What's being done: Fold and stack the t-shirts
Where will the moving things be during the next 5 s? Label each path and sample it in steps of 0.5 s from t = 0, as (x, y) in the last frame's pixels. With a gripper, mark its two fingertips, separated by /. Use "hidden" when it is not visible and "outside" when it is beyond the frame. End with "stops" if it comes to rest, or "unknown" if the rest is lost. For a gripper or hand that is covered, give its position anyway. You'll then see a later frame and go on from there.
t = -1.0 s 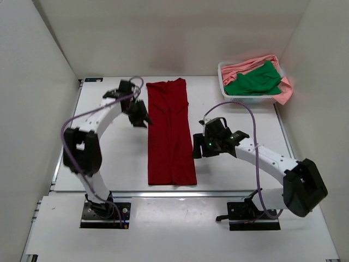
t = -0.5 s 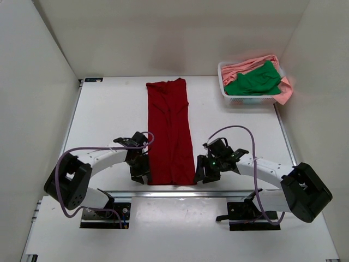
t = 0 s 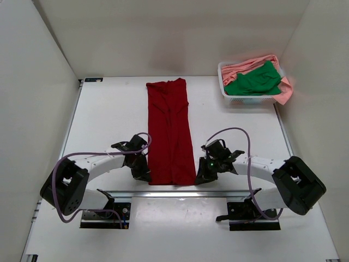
red t-shirt: (170, 133) (168, 135) (167, 131) (166, 120) (166, 118) (166, 117) (166, 117) (165, 120) (167, 143) (169, 142) (171, 135)
robot's left gripper: (151, 181)/(151, 181) (146, 188)/(146, 188) (149, 155)/(149, 155) (147, 129)/(147, 129) (142, 122)/(147, 117) (141, 128)/(145, 120) (140, 155)/(146, 147) (147, 149)/(147, 149) (142, 174)/(142, 174) (145, 152)/(145, 152) (147, 119)/(149, 118)
robot's right gripper: (195, 183)/(196, 183) (197, 186)/(198, 187) (190, 161)/(191, 162) (189, 125)/(190, 125) (184, 113)/(187, 114) (194, 120)/(202, 122) (183, 145)/(192, 148) (185, 147)/(186, 148) (186, 172)/(188, 173) (192, 160)/(194, 161) (192, 119)/(193, 120)

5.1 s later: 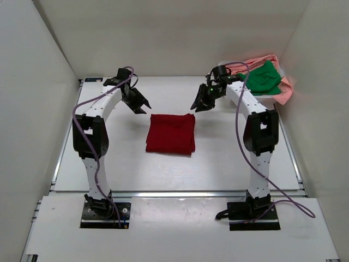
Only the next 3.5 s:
red t-shirt: (171, 134) (171, 134) (171, 134) (164, 133) (123, 111) (113, 100) (104, 91) (105, 91)
robot's left gripper: (146, 113)/(150, 108) (141, 129)/(149, 122) (143, 135)/(155, 133) (144, 129)/(144, 129) (105, 110)/(105, 110) (96, 98)/(96, 98) (86, 93)/(87, 90) (97, 91)/(107, 82)
robot's right gripper: (191, 109)/(195, 111) (197, 116)/(205, 119) (203, 121)/(211, 124) (213, 118)/(219, 121) (227, 110)/(233, 113) (224, 116)/(228, 120) (218, 104)/(223, 107) (217, 115)/(222, 118)

